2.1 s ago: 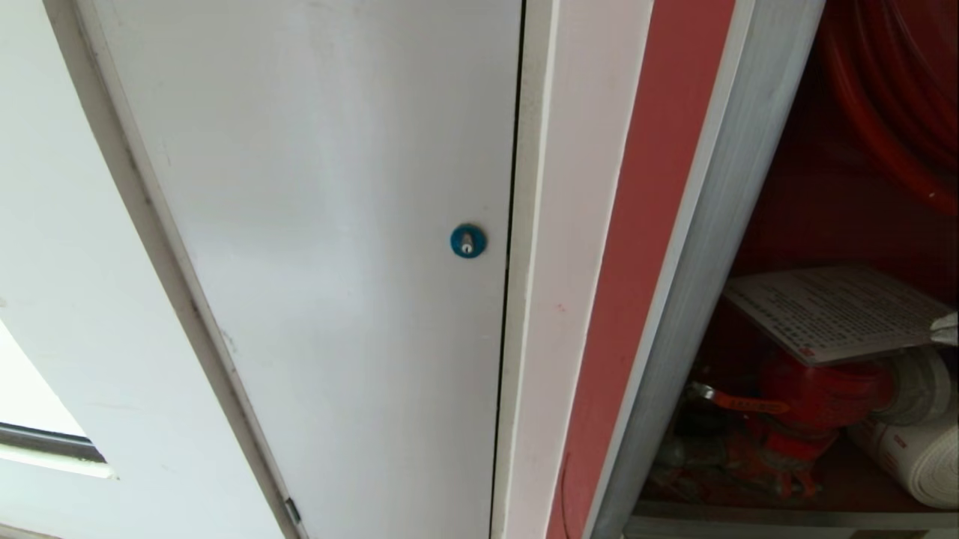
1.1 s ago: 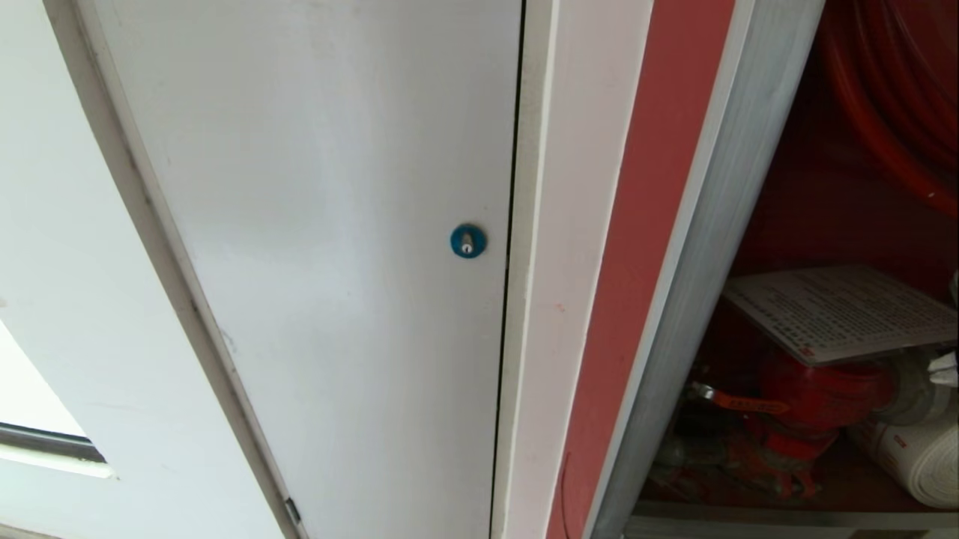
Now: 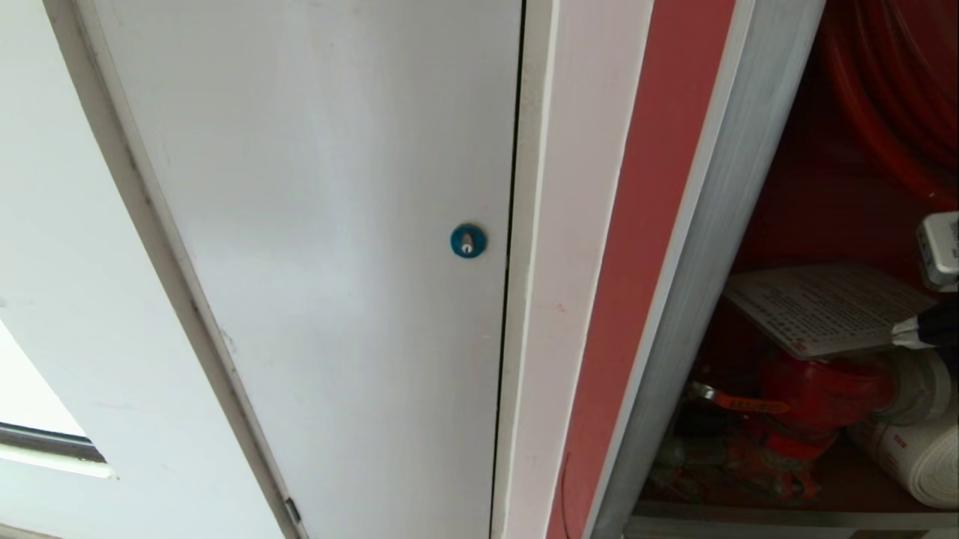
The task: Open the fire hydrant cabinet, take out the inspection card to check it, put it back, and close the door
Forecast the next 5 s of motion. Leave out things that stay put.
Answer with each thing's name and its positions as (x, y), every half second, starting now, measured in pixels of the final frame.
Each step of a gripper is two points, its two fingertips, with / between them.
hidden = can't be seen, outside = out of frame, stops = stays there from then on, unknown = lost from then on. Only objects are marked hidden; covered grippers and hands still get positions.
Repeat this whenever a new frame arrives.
robot's right gripper: (911, 335)/(911, 333) (919, 334)/(918, 332) (924, 365)/(923, 362) (891, 351)/(891, 348) (883, 347)/(882, 345) (900, 367)/(900, 364) (935, 391)/(934, 388) outside outside outside outside

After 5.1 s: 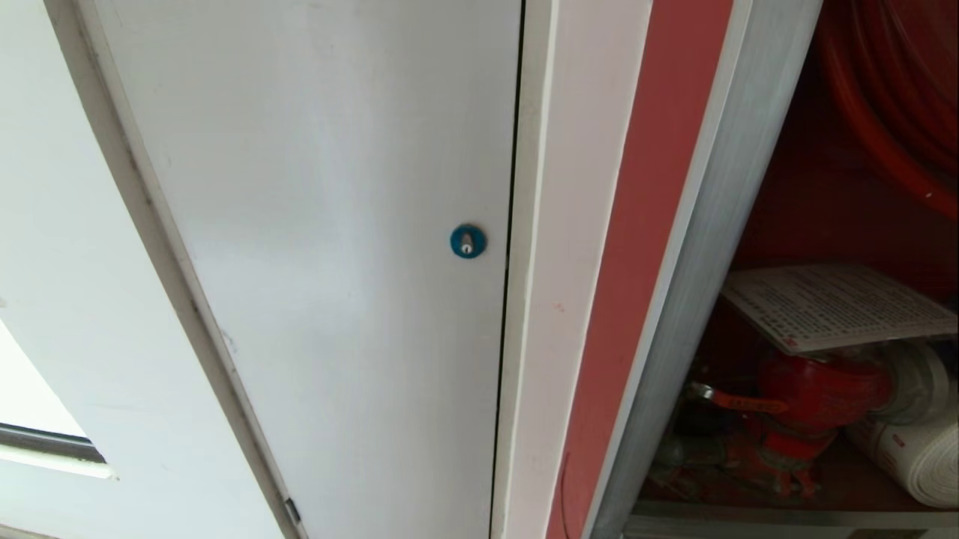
white inspection card: (839, 305) (839, 305) (839, 305) (839, 305) (839, 305) (839, 305) (828, 295) (770, 261) (719, 231) (690, 212) (660, 194)

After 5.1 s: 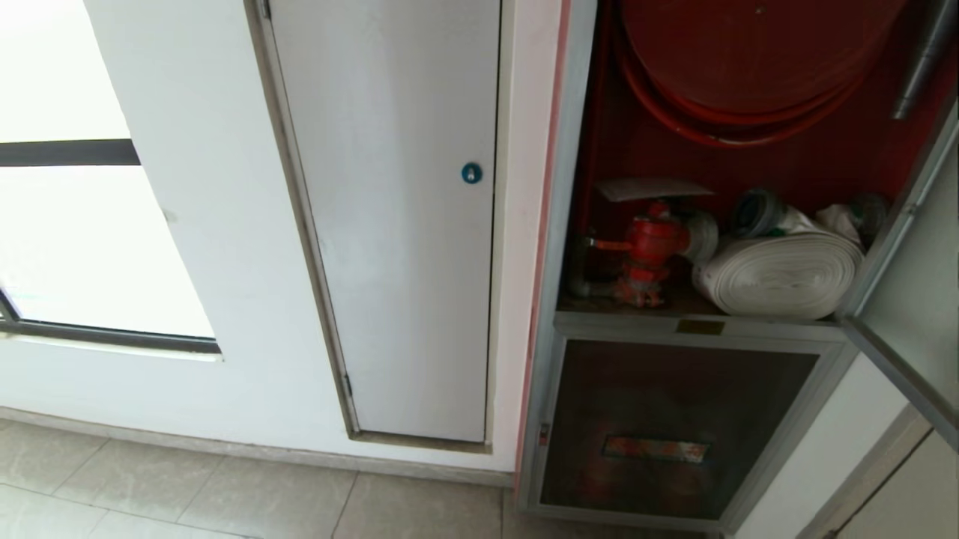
frosted glass cabinet door with white sticker: (919, 295) (913, 279) (910, 269) stops

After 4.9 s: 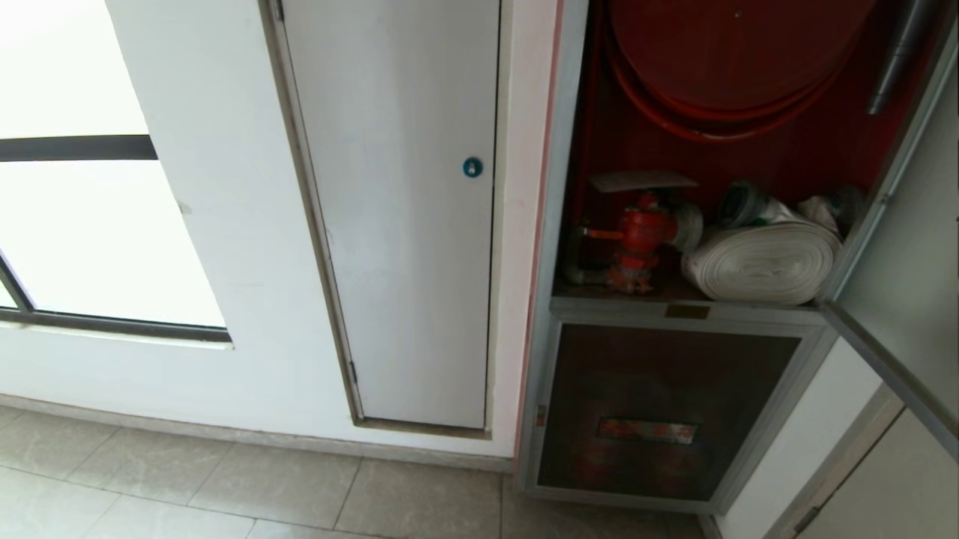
frosted glass cabinet door with white sticker: (910, 269) (910, 269) (910, 269) (910, 269) (909, 272) (908, 283) (902, 289) (877, 266) (853, 243) (814, 209) (762, 165)
robot's right gripper: outside outside outside outside outside outside outside outside (953, 284)/(955, 284) (796, 233)/(798, 233) (712, 201)/(713, 202)

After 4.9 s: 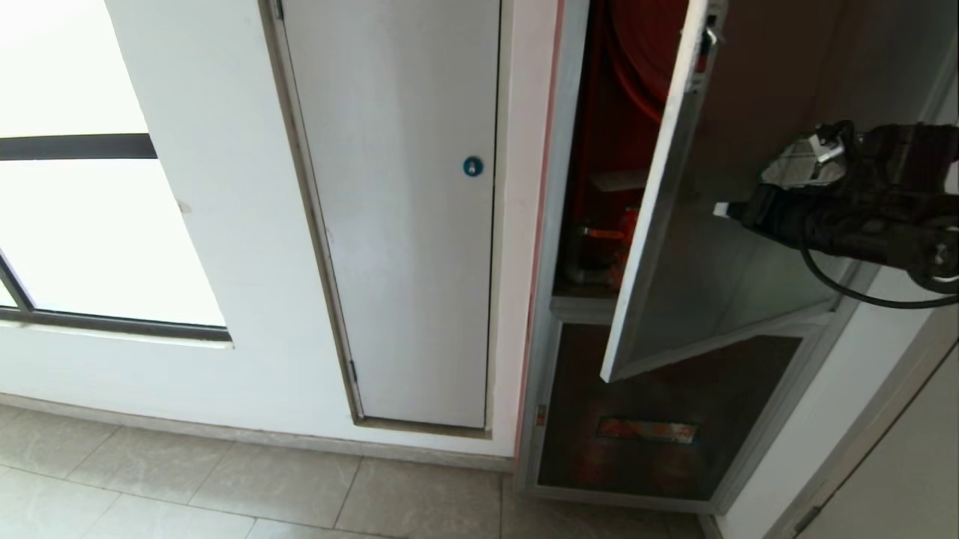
robot's right gripper: (724, 210)/(725, 210) (694, 190)/(695, 191) (695, 202)/(696, 202) (781, 158)/(782, 159) outside outside outside outside outside stops

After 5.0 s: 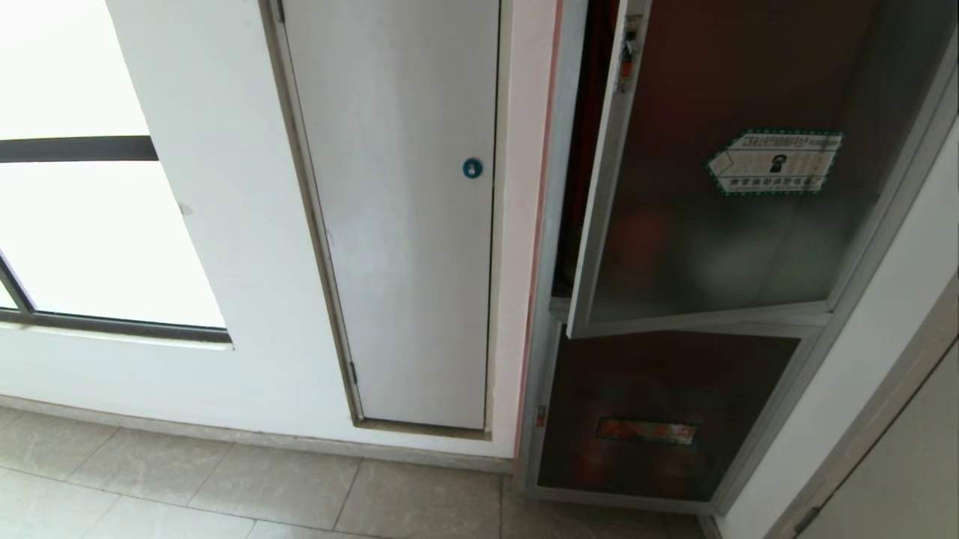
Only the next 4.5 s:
white inspection card: hidden hidden hidden (684, 208) (718, 231) (764, 258) (786, 272) (794, 277) stops
frosted glass cabinet door with white sticker: (754, 156) (764, 161) (779, 169) (805, 202) (832, 244) (865, 348) (876, 395) (880, 412) stops

